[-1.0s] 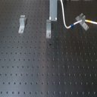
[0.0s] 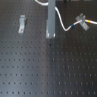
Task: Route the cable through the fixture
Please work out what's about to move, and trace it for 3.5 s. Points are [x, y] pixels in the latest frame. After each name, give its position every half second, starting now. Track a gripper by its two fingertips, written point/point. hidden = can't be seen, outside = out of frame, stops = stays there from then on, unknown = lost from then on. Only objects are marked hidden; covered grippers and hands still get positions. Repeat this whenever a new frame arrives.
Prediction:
white cable with colored bands: [64, 27] [62, 29] [60, 28] [60, 26] [60, 25] [60, 24] [60, 25] [60, 28]
robot gripper: [51, 6]/[51, 4] [49, 17]/[49, 14] [47, 20]/[47, 18] [44, 21]/[44, 18] [41, 22]/[41, 20] [39, 23]/[39, 21] [38, 25]/[38, 22] [40, 26]/[40, 23]

